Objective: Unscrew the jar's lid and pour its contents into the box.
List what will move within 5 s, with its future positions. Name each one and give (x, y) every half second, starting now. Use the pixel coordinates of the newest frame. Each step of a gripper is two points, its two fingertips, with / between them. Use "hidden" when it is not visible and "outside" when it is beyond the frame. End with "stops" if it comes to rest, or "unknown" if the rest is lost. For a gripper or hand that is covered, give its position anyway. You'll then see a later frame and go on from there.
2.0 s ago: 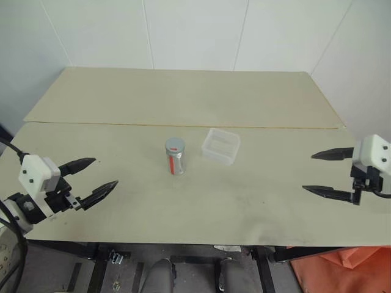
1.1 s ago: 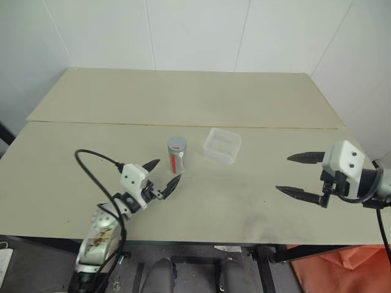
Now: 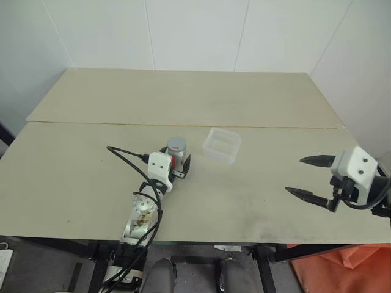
silver jar with red stripe: (177, 159) (182, 159) (192, 160) (199, 161) (199, 161) (199, 161) (204, 167) (211, 173) (216, 172) (217, 167) (216, 166)
gray lid with red mark: (177, 144) (183, 145) (196, 147) (202, 146) (201, 146) (201, 146) (207, 153) (214, 160) (219, 160) (219, 154) (219, 152)
left gripper: (170, 145)/(191, 154) (175, 150)/(192, 155) (186, 151)/(203, 160) (192, 153)/(209, 164) (192, 153)/(208, 164) (192, 153)/(208, 164) (198, 158)/(214, 171) (206, 163)/(220, 178) (211, 162)/(226, 177) (211, 157)/(228, 169) (210, 156)/(226, 168)
right gripper: (299, 161)/(285, 188) (271, 148)/(254, 175) (222, 127)/(202, 151) (206, 129)/(185, 149) (206, 133)/(185, 151) (202, 137)/(189, 151) (203, 144)/(198, 163) (205, 150)/(209, 175) (218, 142)/(218, 173) (234, 133)/(222, 163) (227, 135)/(212, 158)

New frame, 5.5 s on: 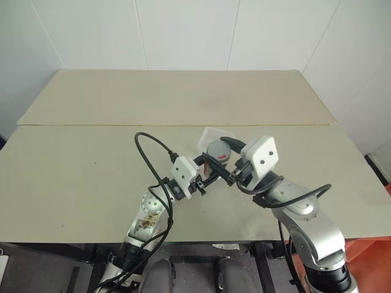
silver jar with red stripe: (216, 164) (216, 168) (217, 168) (218, 169) (221, 170) (225, 172) stops
gray lid with red mark: (219, 151) (220, 156) (220, 156) (222, 156) (225, 158) (229, 160) (229, 159) stops
left gripper: (209, 154)/(225, 167) (211, 159)/(225, 174) (211, 159)/(227, 173) (213, 159)/(228, 173) (215, 160)/(232, 173) (219, 161)/(234, 177) stops
right gripper: (220, 138)/(202, 153) (216, 143)/(205, 162) (207, 146)/(213, 170) (213, 139)/(221, 170) (231, 133)/(235, 166) (226, 139)/(229, 175) (215, 136)/(213, 171) (220, 136)/(218, 170) (235, 138)/(233, 171) (241, 140)/(239, 175) (216, 136)/(211, 170)

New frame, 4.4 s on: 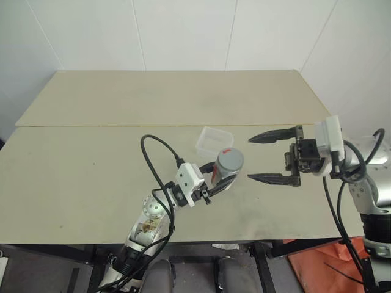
silver jar with red stripe: (226, 172) (227, 171) (225, 168) (225, 170) (226, 170) (227, 171) (227, 171) (226, 169) (222, 165) (205, 148) (198, 116)
gray lid with red mark: (231, 159) (232, 157) (230, 156) (230, 157) (231, 158) (231, 159) (232, 158) (237, 151) (258, 135) (262, 168) (267, 175)
left gripper: (220, 161)/(236, 174) (221, 160)/(236, 175) (219, 159)/(235, 173) (219, 159)/(235, 173) (220, 160)/(236, 173) (220, 161)/(236, 174) (221, 161)/(236, 175) (220, 160)/(236, 173) (215, 156)/(232, 169) (199, 139)/(215, 150) (198, 108)/(202, 108)
right gripper: (248, 141)/(247, 176) (214, 137)/(208, 170) (227, 136)/(222, 168) (240, 138)/(235, 170) (243, 143)/(239, 175) (228, 143)/(225, 175) (224, 145)/(222, 170) (230, 139)/(226, 160) (256, 125)/(244, 138) (261, 160)/(248, 168) (256, 152)/(240, 169)

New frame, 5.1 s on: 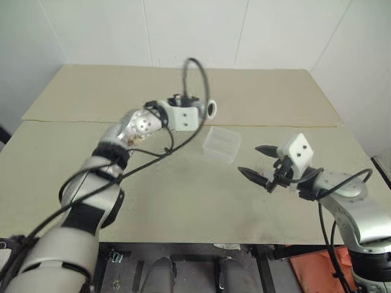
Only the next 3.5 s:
silver jar with red stripe: (197, 109) (212, 115) (210, 100) (185, 106) (180, 143) (178, 147) stops
left gripper: (199, 101)/(199, 98) (213, 114)/(222, 112) (211, 100)/(219, 92) (179, 103)/(194, 107) (173, 139)/(188, 141) (170, 145)/(190, 151) (155, 156)/(178, 164) (107, 161)/(127, 184)
right gripper: (255, 148)/(238, 168) (260, 161)/(239, 176) (264, 162)/(243, 178) (257, 161)/(238, 176) (247, 159)/(230, 175) (248, 160)/(231, 177) (247, 161)/(230, 177) (280, 156)/(268, 179)

